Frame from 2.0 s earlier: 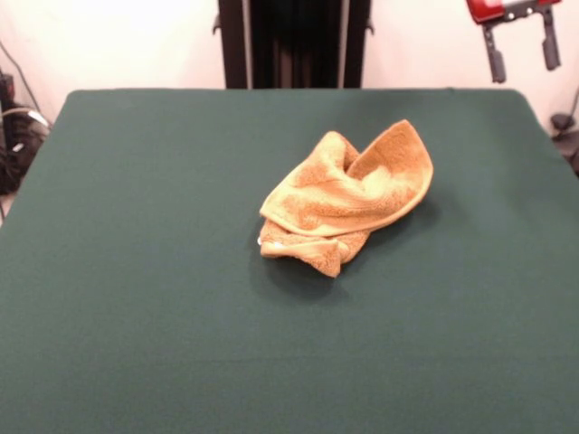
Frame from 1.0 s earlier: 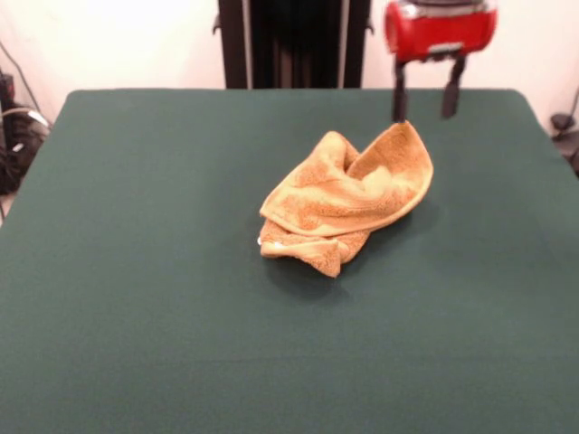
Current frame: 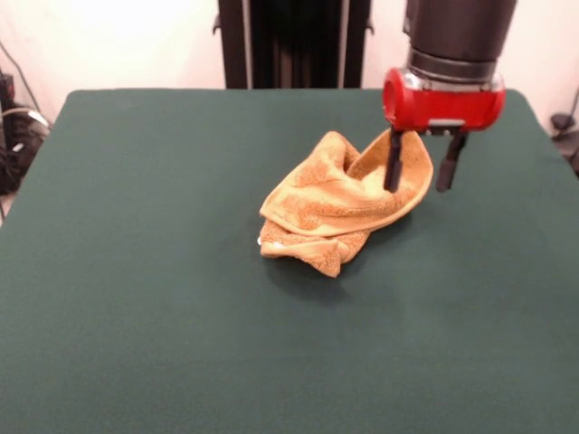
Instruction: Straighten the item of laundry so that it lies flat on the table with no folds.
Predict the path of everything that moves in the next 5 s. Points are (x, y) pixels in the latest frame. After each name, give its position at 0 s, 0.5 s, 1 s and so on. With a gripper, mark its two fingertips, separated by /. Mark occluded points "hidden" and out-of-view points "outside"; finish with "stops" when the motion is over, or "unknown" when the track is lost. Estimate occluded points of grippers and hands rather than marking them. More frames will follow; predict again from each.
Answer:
gripper: (434, 187)/(396, 187) (474, 211)/(437, 211) (491, 225)/(456, 226) (482, 218)/(447, 220) (478, 197)/(444, 200) (488, 184)/(453, 186) (483, 184)/(447, 185) (455, 197)/(418, 198) (393, 217)/(357, 215) (381, 212)/(347, 211) (392, 206)/(359, 206)

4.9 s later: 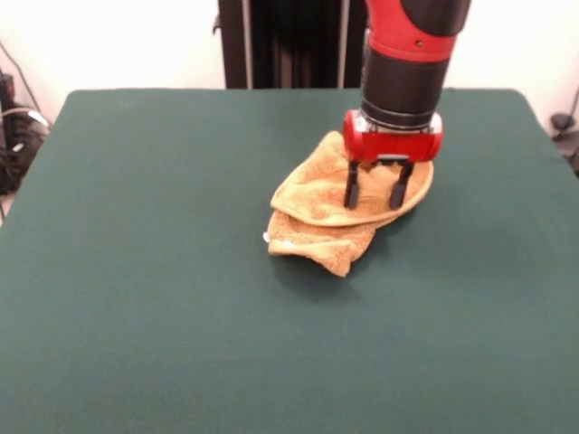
orange towel: (348, 195) (356, 200) (356, 205) (356, 205) (356, 205) (357, 206) (360, 205) (363, 200) stops
gripper: (389, 207)/(356, 206) (409, 220)/(376, 219) (409, 244)/(376, 242) (410, 244)/(377, 242) (403, 244)/(381, 242) (391, 245)/(391, 245) (394, 243)/(394, 243) (465, 166)/(465, 166) (501, 75)/(501, 75) (478, 57)/(470, 57) (478, 71)/(436, 68)

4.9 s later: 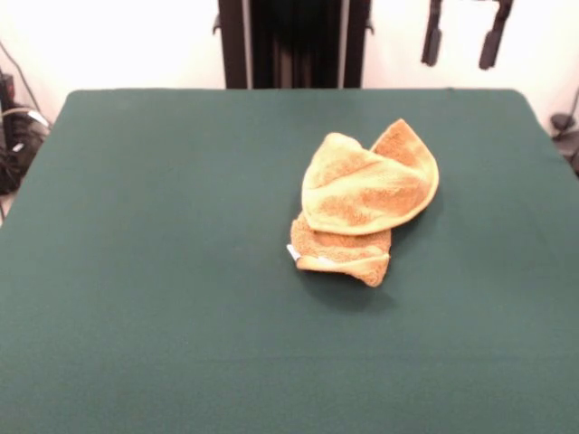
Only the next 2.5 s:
gripper: (481, 65)/(439, 63) (459, 90)/(418, 86) (403, 157)/(365, 152) (358, 223)/(323, 216) (362, 243)/(328, 237) (349, 244)/(349, 244)

